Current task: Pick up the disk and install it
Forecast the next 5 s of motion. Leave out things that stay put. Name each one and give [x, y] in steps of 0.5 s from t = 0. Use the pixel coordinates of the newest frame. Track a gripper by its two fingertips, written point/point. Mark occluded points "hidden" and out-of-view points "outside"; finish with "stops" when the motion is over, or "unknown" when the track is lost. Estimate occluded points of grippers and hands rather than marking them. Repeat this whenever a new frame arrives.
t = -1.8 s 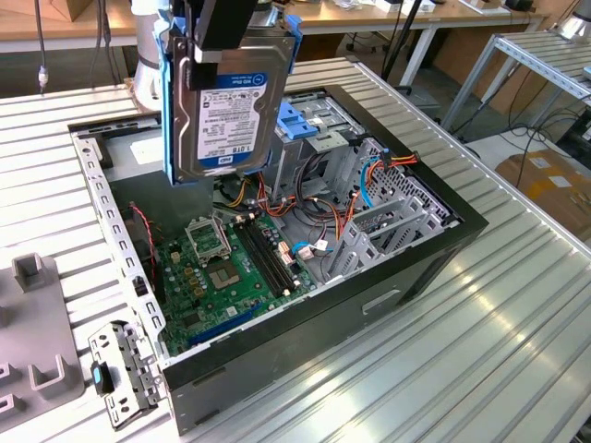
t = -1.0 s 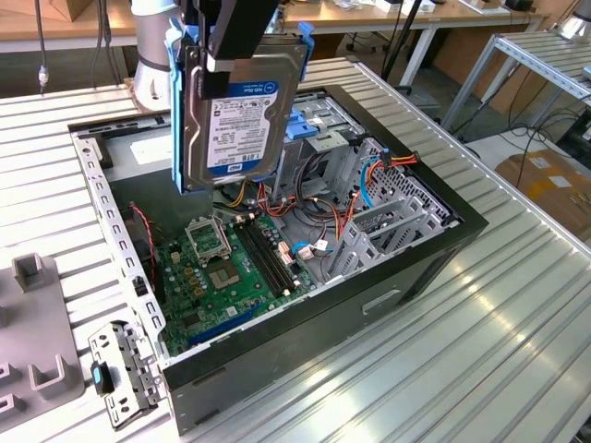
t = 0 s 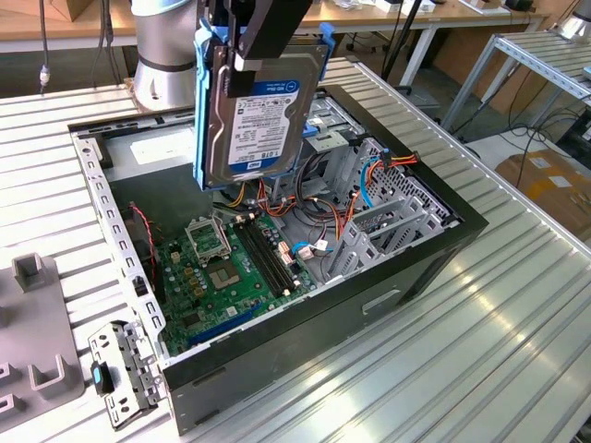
hard disk in blue caddy: [260, 110] [262, 112] [266, 116] [269, 119] [272, 123] [272, 123] [272, 123] [277, 122] [287, 121] [296, 120] [306, 118]
gripper: [226, 76]/[238, 94] [227, 77]/[240, 95] [231, 81]/[244, 100] [234, 85]/[248, 104] [237, 88]/[250, 108] [237, 89]/[250, 108] [237, 89]/[251, 108] [247, 88]/[261, 107] [256, 88]/[271, 106] [263, 87]/[278, 105] [275, 85]/[291, 103]

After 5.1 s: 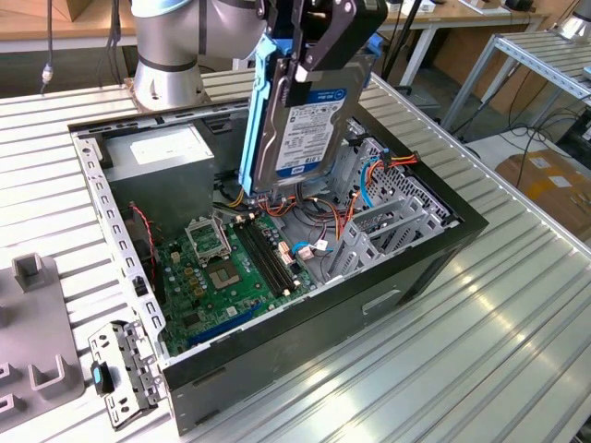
hard disk in blue caddy: [308, 118] [312, 118] [319, 119] [328, 123] [337, 126] [345, 128] [353, 129] [360, 129] [364, 134] [373, 134] [384, 133]
gripper: [278, 85]/[294, 102] [284, 84]/[299, 101] [291, 90]/[307, 108] [302, 97]/[319, 115] [315, 97]/[332, 115] [324, 96]/[341, 114] [333, 95]/[350, 112] [340, 99]/[358, 117] [346, 105]/[364, 123] [356, 106]/[374, 124] [370, 105]/[388, 122]

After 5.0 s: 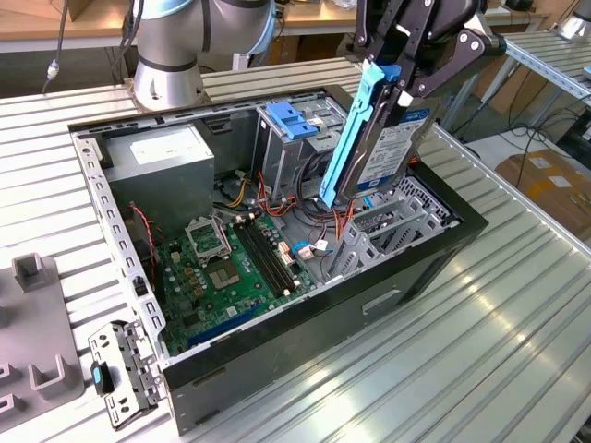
hard disk in blue caddy: [384, 133] [390, 132] [396, 132] [403, 139] [407, 144] [410, 147] [412, 150] [411, 153] [409, 157] [408, 161] [407, 165]
gripper: [370, 105]/[388, 122] [378, 104]/[396, 121] [385, 104]/[403, 120] [392, 112]/[410, 129] [397, 118]/[415, 134] [401, 121]/[419, 138] [402, 124]/[420, 140] [403, 128]/[420, 145] [402, 133]/[419, 149] [400, 139]/[417, 155] [400, 142]/[416, 158]

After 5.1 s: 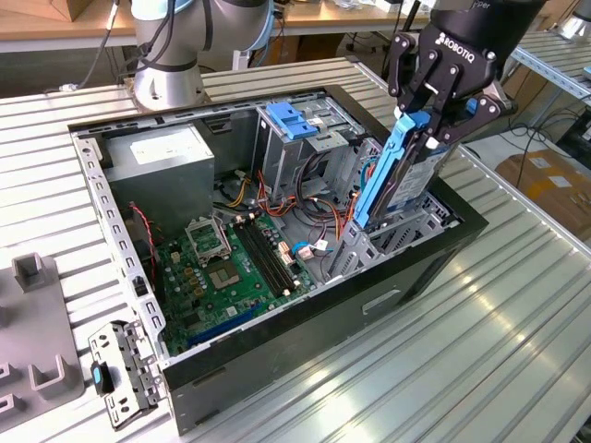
hard disk in blue caddy: [406, 166] [406, 168] [405, 170] [404, 171] [391, 200] [372, 238] stops
gripper: [399, 143]/[416, 158] [398, 146]/[414, 161] [397, 148]/[413, 163] [397, 148]/[413, 163] [396, 147]/[413, 164] [393, 149]/[413, 169] [390, 157]/[409, 176] [395, 172]/[400, 177] [399, 186]/[399, 187] stops

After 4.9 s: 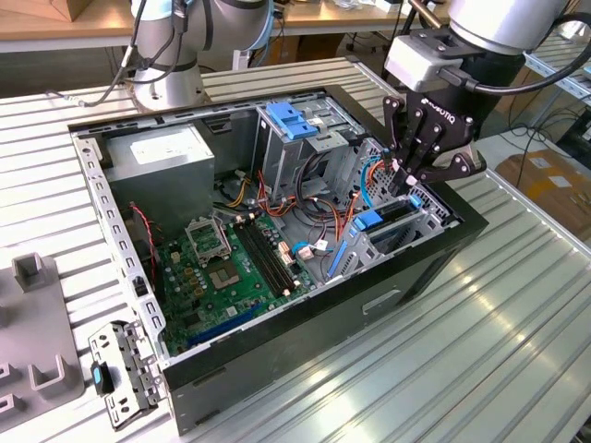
gripper: [398, 190]/[398, 190] [398, 190]/[398, 190] [400, 189]/[400, 189] [412, 184]/[413, 185] [425, 179]/[426, 179] [434, 175]/[435, 175] [434, 172]/[435, 172] stops

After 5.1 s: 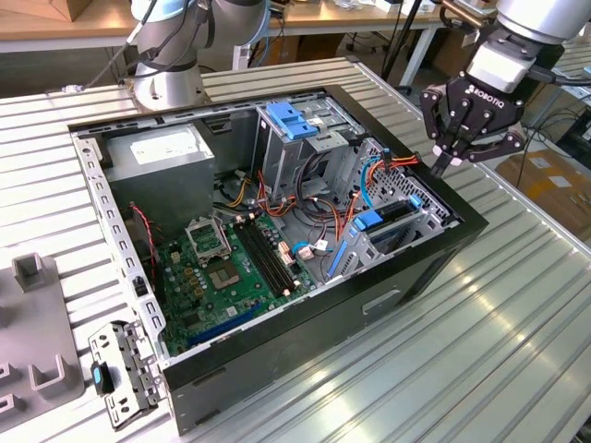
gripper: [437, 171]/[438, 171] [437, 171]/[438, 171] [439, 170]/[439, 170] [438, 165]/[438, 165] [436, 160]/[436, 160] [434, 155]/[434, 155] [434, 155]/[434, 155] [434, 155]/[434, 155] [434, 155]/[434, 155] [433, 156]/[433, 156] [425, 151]/[426, 151]

